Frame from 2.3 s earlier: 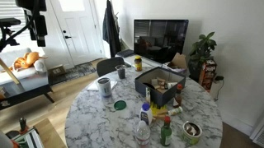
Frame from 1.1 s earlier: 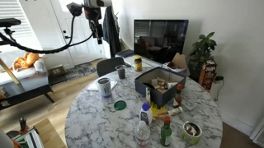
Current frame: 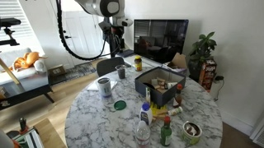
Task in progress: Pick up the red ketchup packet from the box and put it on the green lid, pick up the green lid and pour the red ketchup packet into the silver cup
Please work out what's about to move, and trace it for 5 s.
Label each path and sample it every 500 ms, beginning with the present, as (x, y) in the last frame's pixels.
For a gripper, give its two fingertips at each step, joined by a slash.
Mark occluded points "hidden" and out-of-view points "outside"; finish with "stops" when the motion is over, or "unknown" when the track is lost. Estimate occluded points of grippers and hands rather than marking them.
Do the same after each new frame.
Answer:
red ketchup packet: (163, 87) (163, 87) (163, 87) (163, 87) (163, 87) (163, 87) (163, 87) (163, 87) (163, 87) (163, 86) (163, 81)
gripper: (121, 53)/(117, 47) (137, 62)/(133, 56) (150, 74)/(146, 68) (153, 74)/(149, 68) (159, 80)/(154, 74) (164, 84)/(157, 79) (164, 86)/(158, 81) (164, 85)/(161, 83) (165, 86)/(161, 83) (165, 83)/(164, 83) (165, 80)/(165, 80)

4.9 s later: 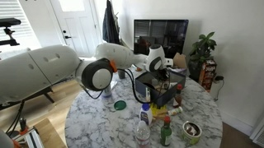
red ketchup packet: (163, 83) (162, 73) (157, 70) (153, 71) (149, 67) (140, 68) (131, 70) (122, 72) (114, 74) hidden hidden
gripper: (166, 81)/(165, 80) (164, 73)/(163, 73) (156, 72)/(156, 72) (153, 73)/(153, 73) (149, 68)/(149, 68) (141, 67)/(140, 67) (126, 70)/(125, 70) (124, 70)/(124, 70) (113, 74)/(113, 73) (113, 84)/(113, 84) (113, 92)/(113, 92)

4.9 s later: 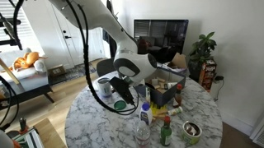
green lid: (120, 105) (120, 105) (120, 105) (120, 105) (120, 105) (120, 105) (120, 105) (120, 104) (120, 102) (118, 96) (116, 90)
red ketchup packet: hidden hidden hidden (116, 106) (116, 106) (116, 106) (117, 106) (119, 105) (121, 104) (120, 98) (118, 92)
gripper: (113, 91)/(113, 91) (116, 95)/(116, 94) (115, 99)/(115, 99) (116, 104)/(113, 101) (121, 105)/(114, 98) (126, 107)/(118, 100) (126, 108)/(122, 105) (125, 107)/(125, 107) (125, 107)/(125, 107) (124, 99)/(124, 99) (120, 89)/(119, 89)

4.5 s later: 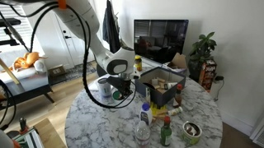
green lid: (118, 95) (115, 90) (112, 84) (107, 76) (102, 73) (102, 74) (104, 75) (103, 74) (101, 72) (101, 72) hidden
red ketchup packet: (120, 97) (118, 92) (115, 85) (109, 78) (104, 76) (104, 77) (104, 80) hidden hidden hidden hidden
gripper: (123, 98)/(123, 98) (119, 89)/(119, 89) (119, 86)/(119, 86) (112, 77)/(112, 77) (108, 76)/(108, 76) (110, 77)/(110, 77) (110, 75)/(110, 75) (109, 75)/(109, 75) (107, 75)/(107, 75) (106, 74)/(106, 74) (106, 72)/(106, 72)

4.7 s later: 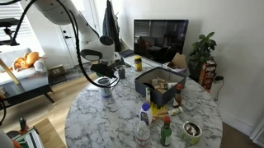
green lid: (101, 72) hidden hidden hidden hidden (108, 86) (108, 90) (110, 97) (114, 97) (118, 102) (119, 105)
gripper: (106, 74)/(106, 74) (106, 71)/(106, 71) (107, 71)/(107, 71) (105, 70)/(105, 70) (105, 70)/(105, 70) (112, 79)/(111, 79) (116, 96)/(116, 96) (116, 98)/(116, 98) (121, 100)/(121, 99) (123, 104)/(122, 103) (126, 100)/(120, 97)

